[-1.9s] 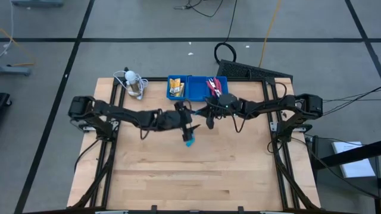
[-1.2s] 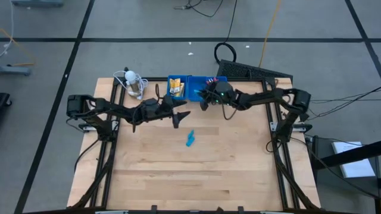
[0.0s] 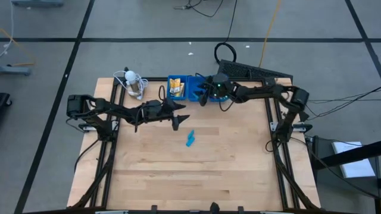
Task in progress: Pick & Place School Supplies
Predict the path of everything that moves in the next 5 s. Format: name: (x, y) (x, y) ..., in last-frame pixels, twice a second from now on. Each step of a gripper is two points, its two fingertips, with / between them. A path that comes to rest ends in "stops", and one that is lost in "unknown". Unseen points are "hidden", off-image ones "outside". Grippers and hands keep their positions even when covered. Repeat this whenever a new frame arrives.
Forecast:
teal eraser: (191, 134) (191, 134) (191, 134) (191, 134) (191, 134) (191, 134) (191, 134) (191, 134) (191, 133) (194, 127) (195, 124)
robot's left gripper: (187, 107)/(190, 115) (185, 123)/(189, 132) (185, 130)/(189, 138) (186, 128)/(191, 136) (187, 129)/(190, 136) (189, 130)/(190, 135) (190, 134)/(191, 137) (190, 134)/(191, 137) (190, 132)/(190, 133) (193, 126)/(193, 127) (194, 123)/(194, 124)
robot's right gripper: (193, 90)/(197, 86) (199, 103)/(200, 96) (198, 108)/(200, 101) (198, 110)/(200, 103) (198, 110)/(200, 103) (198, 110)/(201, 103) (198, 110)/(201, 103) (198, 110)/(201, 103) (199, 110)/(201, 104) (199, 119)/(200, 112) (200, 127)/(200, 119)

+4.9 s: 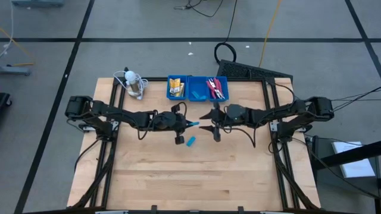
teal eraser: (195, 124) (196, 125) (196, 125) (196, 125) (196, 125) (198, 116) (201, 101) (200, 96) stops
robot's left gripper: (193, 124)/(193, 124) (195, 124)/(196, 125) (195, 125)/(195, 125) (195, 125)/(195, 125) (195, 125)/(195, 126) (195, 119)/(196, 128) (192, 113)/(195, 123) (192, 113)/(195, 122) (192, 113)/(195, 123) (188, 117)/(191, 126) (191, 139)/(194, 149)
robot's right gripper: (199, 125)/(200, 118) (197, 127)/(197, 120) (197, 126)/(197, 120) (197, 125)/(197, 122) (197, 124)/(197, 123) (198, 121)/(198, 120) (205, 94)/(205, 93) (200, 89)/(200, 88) (199, 88)/(201, 86) (199, 93)/(202, 88) (203, 95)/(206, 89)

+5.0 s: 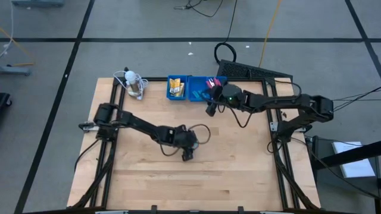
teal eraser: hidden hidden hidden (188, 121) (195, 118) (201, 115) (203, 114) (204, 113) (204, 113) (205, 106) (202, 92)
robot's left gripper: (191, 139)/(194, 149) (187, 141)/(190, 148) (188, 142)/(189, 144) (186, 120)/(187, 122) (192, 114)/(192, 116) (199, 113)/(199, 115) (203, 112)/(203, 114) (204, 113)/(204, 115) (204, 113)/(204, 116) (204, 121)/(202, 135) (182, 103)/(182, 118)
robot's right gripper: (203, 95)/(206, 89) (202, 102)/(205, 97) (202, 102)/(205, 96) (204, 103)/(207, 97) (203, 111)/(205, 106) (203, 114)/(205, 109) (203, 114)/(205, 109) (203, 113)/(204, 112) (203, 113)/(204, 112) (205, 106)/(206, 106) (202, 92)/(203, 91)

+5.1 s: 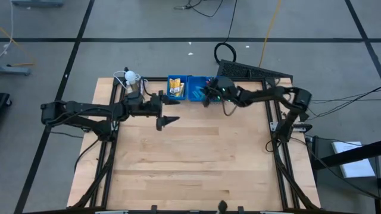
robot's left gripper: (180, 103)/(180, 117) (178, 102)/(178, 115) (171, 101)/(171, 115) (149, 100)/(152, 113) (143, 103)/(147, 115) stops
robot's right gripper: (200, 88)/(201, 87) (196, 87)/(199, 84) (207, 90)/(211, 86) (231, 107)/(233, 101) (242, 117)/(243, 111) (240, 131)/(239, 123) (239, 134)/(238, 127) stops

